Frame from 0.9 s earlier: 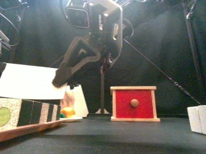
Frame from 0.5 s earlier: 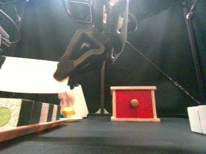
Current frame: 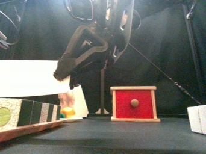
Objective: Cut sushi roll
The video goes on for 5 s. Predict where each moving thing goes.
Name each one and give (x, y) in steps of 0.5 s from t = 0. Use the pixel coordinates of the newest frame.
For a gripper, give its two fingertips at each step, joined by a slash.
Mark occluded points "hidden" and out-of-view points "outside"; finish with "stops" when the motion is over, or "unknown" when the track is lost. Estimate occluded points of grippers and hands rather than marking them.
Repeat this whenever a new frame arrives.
right gripper: (57, 78)/(60, 80) (56, 81)/(59, 82) (55, 81)/(59, 82) (55, 81)/(58, 82) stops

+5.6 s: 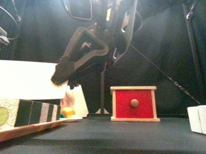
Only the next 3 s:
white toy knife: (31, 80) (31, 81) (31, 81) (30, 81) (28, 81) (27, 81) (26, 82)
toy sushi roll end piece: (13, 113) (13, 113) (13, 113) (12, 113) (11, 113) (10, 113) (9, 113)
toy sushi roll slice: (24, 113) (24, 113) (24, 113) (24, 113) (22, 113) (21, 113) (20, 113)
right gripper: (55, 83)/(58, 84) (54, 83)/(57, 84) (53, 82)/(57, 83) (52, 82)/(56, 83) (49, 82)/(52, 83) (47, 82)/(50, 83) (46, 82)/(49, 83)

